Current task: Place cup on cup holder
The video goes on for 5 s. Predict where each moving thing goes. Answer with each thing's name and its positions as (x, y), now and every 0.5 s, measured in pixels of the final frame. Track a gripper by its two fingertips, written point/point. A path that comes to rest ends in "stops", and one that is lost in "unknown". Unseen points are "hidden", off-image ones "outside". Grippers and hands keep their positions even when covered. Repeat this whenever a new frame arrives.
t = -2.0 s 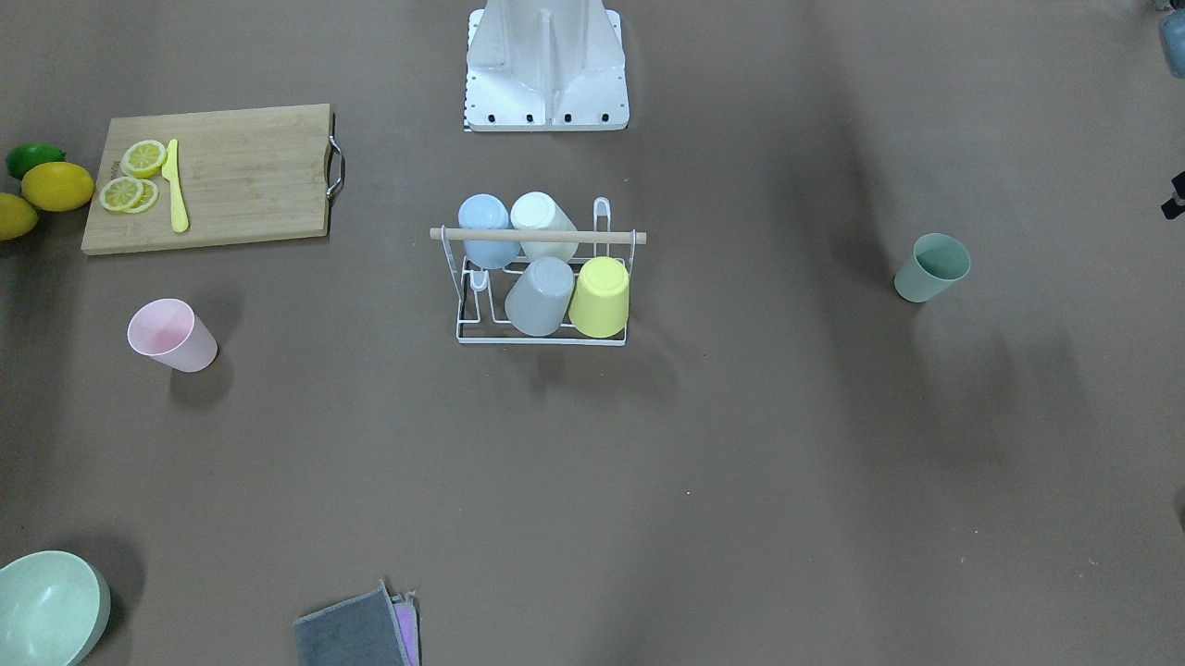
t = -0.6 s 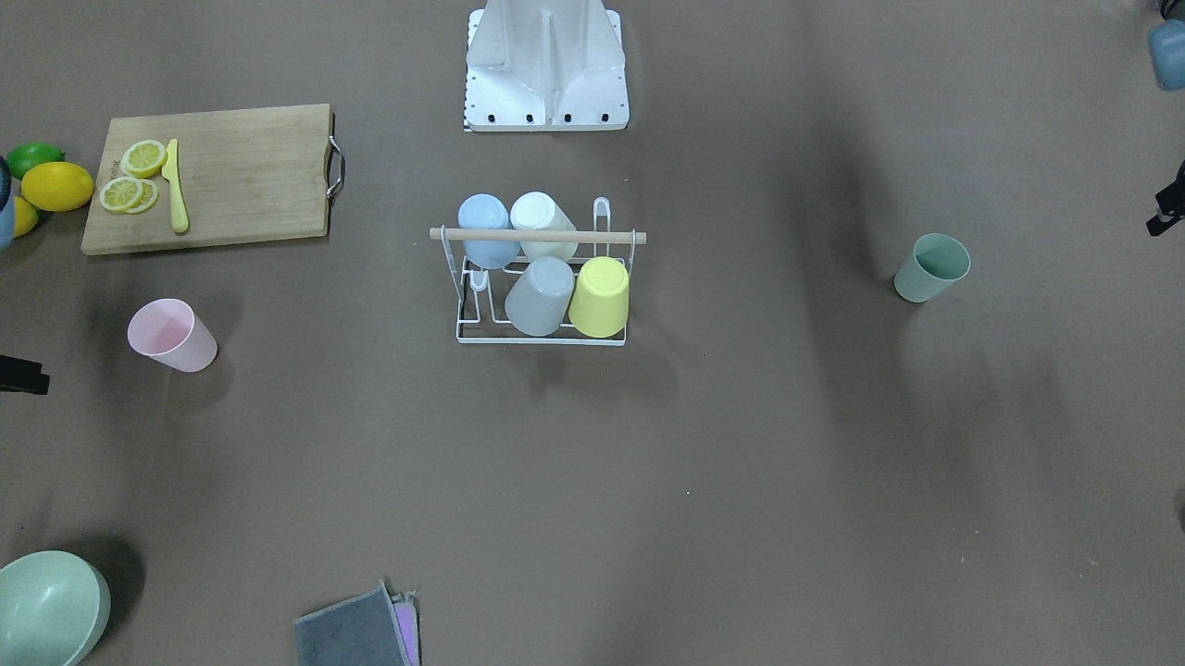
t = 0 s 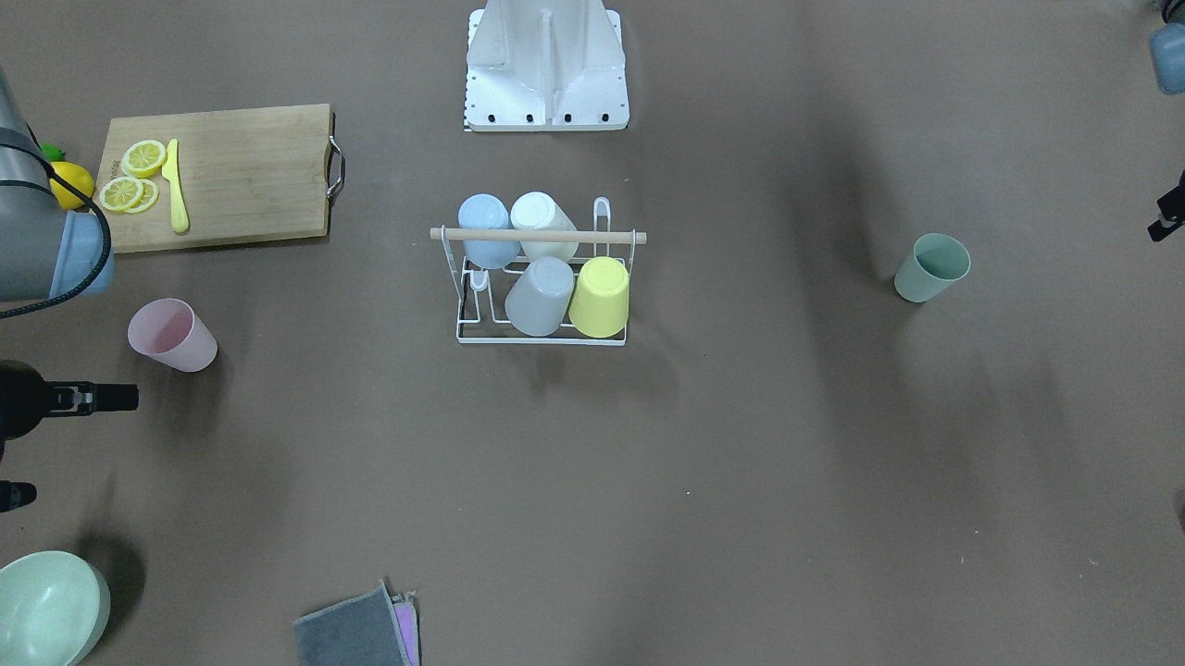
robot's left gripper: outside/(1149, 242) outside/(1153, 260) outside/(1160, 288) outside/(1176, 322) outside/(1144, 365) (1162, 337)/(1079, 340) (1102, 302)/(1024, 305) (1052, 317)/(979, 319) (1009, 332)/(941, 335) (990, 315)/(925, 321) (966, 298)/(904, 305)
robot's right gripper: (139, 399)/(60, 402) (173, 403)/(100, 405) (188, 400)/(116, 404) (193, 384)/(122, 389) (209, 371)/(140, 374) (211, 359)/(142, 361) (213, 353)/(145, 355) (218, 348)/(151, 350) (218, 342)/(156, 343) (218, 339)/(169, 340) (205, 353)/(157, 360)

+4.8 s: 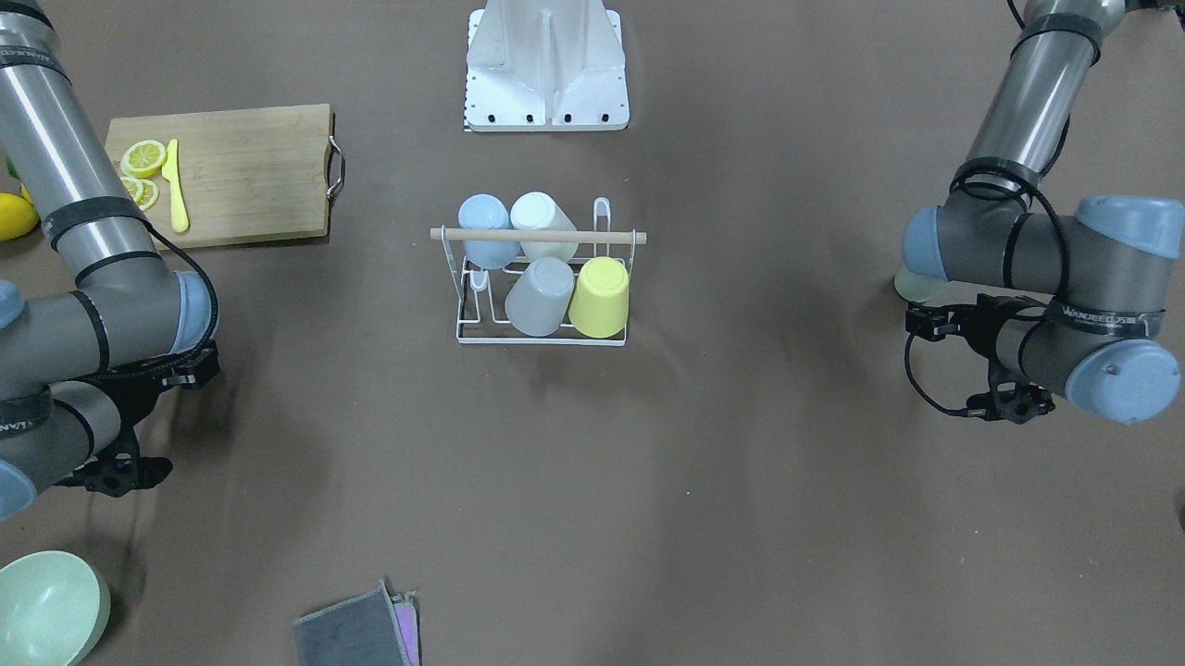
pink cup: hidden hidden hidden (174, 384) (181, 370) (188, 356) (268, 335) (354, 314) (440, 292) (465, 274) (476, 260)
green cup: (931, 268) (931, 268) (931, 268) (935, 267) (942, 265) (949, 263) (985, 323) (1023, 388) (1062, 453) (996, 369) (907, 266)
robot's left gripper: (971, 304)/(908, 310) (961, 292)/(900, 298) (952, 279)/(894, 285) (926, 271)/(882, 276) (921, 270)/(880, 275) (949, 302)/(908, 308) (982, 382)/(939, 387) (1030, 452)/(986, 461) (1094, 514)/(1049, 508) (1081, 465)/(1031, 427) (925, 295)/(868, 229)
robot's right gripper: (214, 346)/(165, 349) (189, 365)/(146, 381) (196, 387)/(170, 418) (199, 357)/(203, 409) (172, 328)/(192, 400) (221, 306)/(234, 375) (334, 278)/(347, 335) (413, 278)/(427, 330) (453, 257)/(471, 305) (475, 234)/(496, 280) (479, 222)/(500, 266)

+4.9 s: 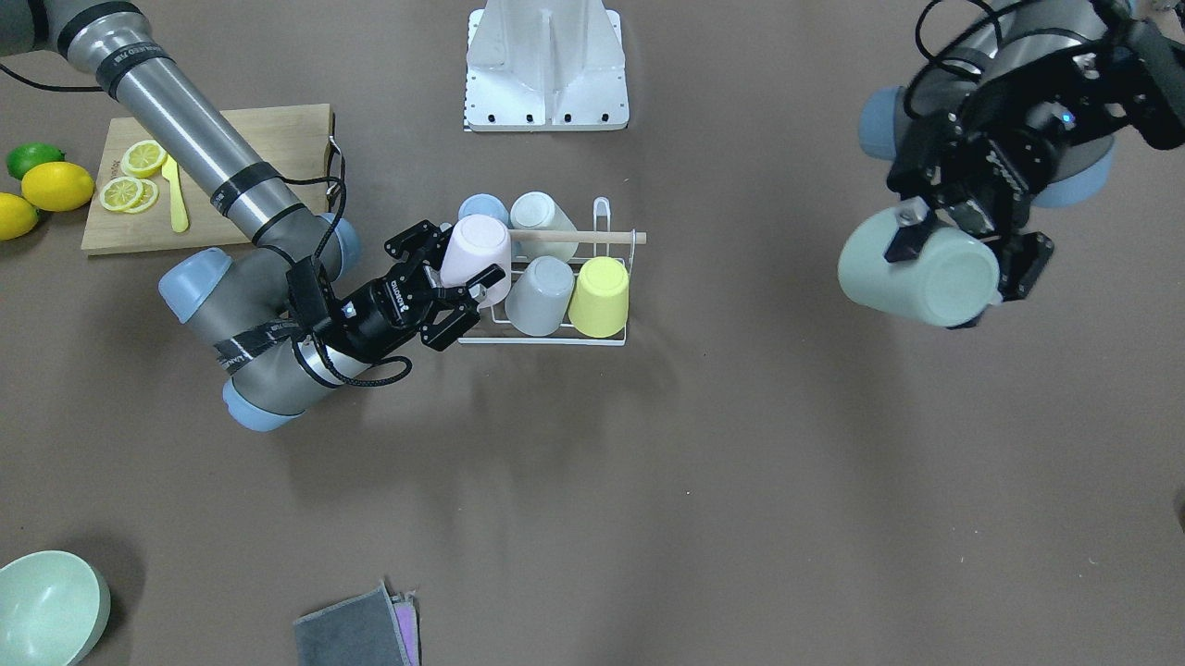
pink cup: (476, 259) (477, 269) (479, 279) stops
green cup: (918, 268) (827, 247) (736, 226) (658, 208) (641, 204) (624, 199) (613, 199) (612, 208) (606, 220) stops
robot's left gripper: (955, 310)/(900, 244) (768, 248)/(713, 193) (699, 249)/(649, 209) (662, 217)/(613, 181) (632, 199)/(584, 163) (626, 211)/(578, 178) (628, 221)/(581, 190) (642, 225)/(581, 187) (663, 231)/(594, 191) (752, 281)/(668, 247) (946, 430)/(841, 408)
robot's right gripper: (479, 222)/(501, 267) (472, 223)/(495, 272) (464, 218)/(491, 279) (437, 220)/(466, 290) (357, 248)/(400, 334) (228, 342)/(293, 400) (211, 439)/(234, 438) (235, 421)/(232, 406) (246, 399)/(223, 383) (210, 352)/(163, 350) (131, 323)/(66, 337)

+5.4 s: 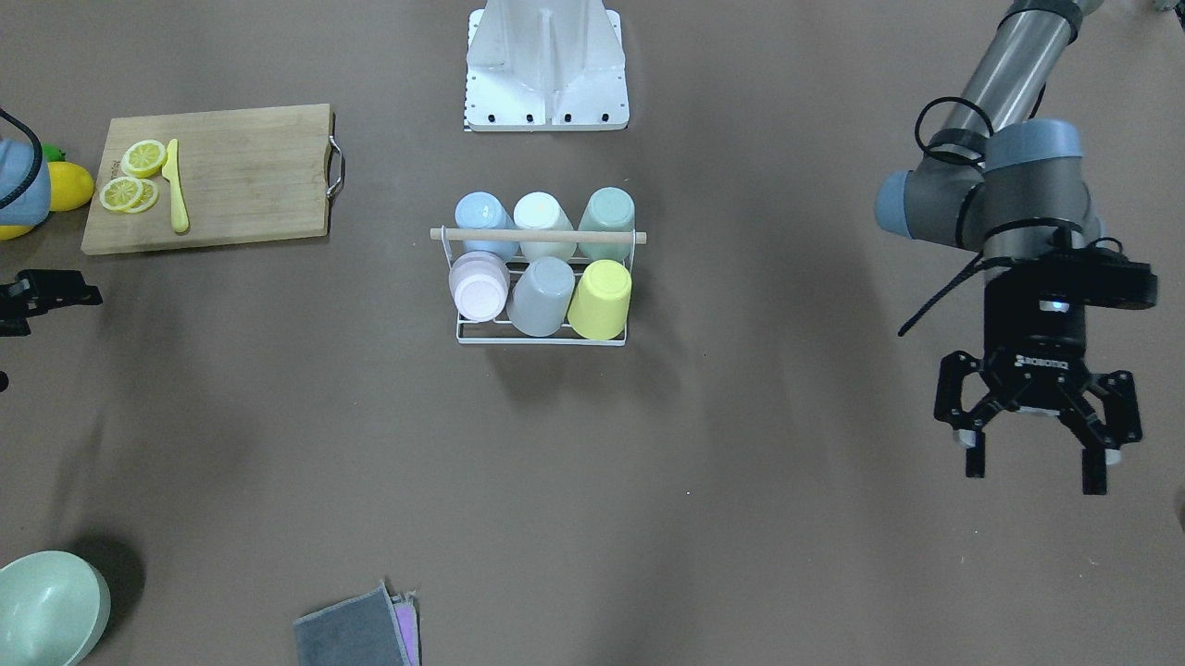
robot's left gripper: (1088, 498)/(975, 481) outside/(1164, 476) outside outside outside outside/(1161, 237) outside/(1150, 236) outside/(1150, 239) outside/(1147, 243) outside/(1143, 248) outside/(1133, 254)
robot's right gripper: (98, 298)/(32, 326) (6, 299)/outside outside outside outside outside outside outside outside outside outside

